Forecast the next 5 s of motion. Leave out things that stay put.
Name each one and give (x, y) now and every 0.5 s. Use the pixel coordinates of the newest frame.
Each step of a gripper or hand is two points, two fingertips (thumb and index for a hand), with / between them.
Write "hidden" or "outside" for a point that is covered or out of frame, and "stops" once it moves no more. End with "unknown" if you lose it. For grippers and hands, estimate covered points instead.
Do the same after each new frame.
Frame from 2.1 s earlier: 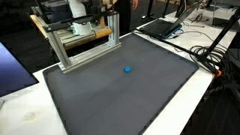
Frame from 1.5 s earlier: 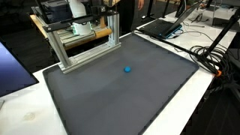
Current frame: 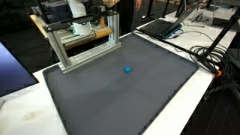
gripper: outside (93, 2)/(106, 1) (94, 6)/(107, 5) (94, 9)/(107, 8) (95, 11)/(107, 10) (94, 12)/(106, 10) (94, 12)/(106, 10) (94, 12)/(106, 10) (96, 14)/(105, 13) stops

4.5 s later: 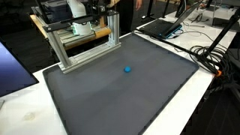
wooden roller: (103, 30) (103, 30) (103, 30) (103, 30) (103, 30) (103, 30) (103, 30) (103, 30) (104, 29) (109, 26) (117, 25)
gripper: (97, 14)/(104, 13) (97, 14)/(104, 13) (97, 13)/(105, 12) (97, 14)/(104, 13) (95, 12)/(106, 11) (97, 13)/(104, 12) (97, 13)/(104, 12) (98, 13)/(104, 12) (99, 13)/(105, 12) (103, 9)/(109, 8) outside

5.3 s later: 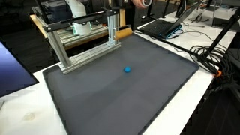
wooden roller: (123, 29) (123, 37) (123, 46) (129, 55) (129, 60) (129, 61) (129, 63) stops
human hand: (144, 5)/(145, 8) (140, 6)/(141, 9) (136, 8)/(136, 11) (139, 5)/(139, 9) outside outside outside outside outside outside outside
gripper: (119, 6)/(125, 6) (119, 24)/(125, 23) (121, 27)/(127, 26) (127, 40)/(131, 37) (128, 45)/(132, 42) (127, 49)/(131, 45) (128, 51)/(132, 47) (129, 53)/(133, 48) (128, 52)/(132, 48) stops

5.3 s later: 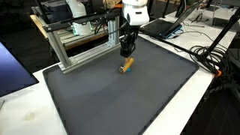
gripper: (126, 53)/(130, 49) (127, 53)/(131, 49) (129, 54)/(133, 50) (129, 54)/(133, 50) (128, 54)/(132, 49) (127, 54)/(131, 50) (128, 54)/(132, 50) (132, 55)/(136, 51) (133, 55)/(136, 51) (130, 55)/(134, 50) (129, 55)/(133, 51)

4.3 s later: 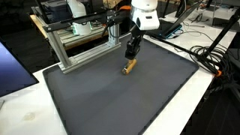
wooden roller: (130, 65) (129, 65) (129, 66) (128, 66) (129, 66) (130, 63) (130, 59) (128, 52) (125, 46) (127, 45) (129, 54)
gripper: (131, 55)/(135, 50) (129, 55)/(133, 51) (128, 56)/(133, 51) (129, 56)/(134, 51) (130, 54)/(134, 50) (131, 51)/(134, 48) (133, 44)/(134, 40) (127, 29)/(126, 24) (129, 24)/(127, 20) (135, 27)/(131, 24) (136, 39)/(130, 35)

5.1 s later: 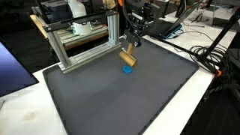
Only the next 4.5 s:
wooden roller: (129, 56) (129, 62) (128, 64) (129, 65) (131, 64) (133, 61) (133, 60) (133, 59) (134, 58) (129, 62)
gripper: (136, 42)/(130, 38) (136, 50)/(130, 46) (135, 54)/(128, 50) (135, 54)/(129, 50) (136, 53)/(130, 49) (137, 52)/(131, 48) (137, 48)/(131, 45) (141, 45)/(135, 42) (138, 45)/(132, 42) (134, 49)/(127, 46)

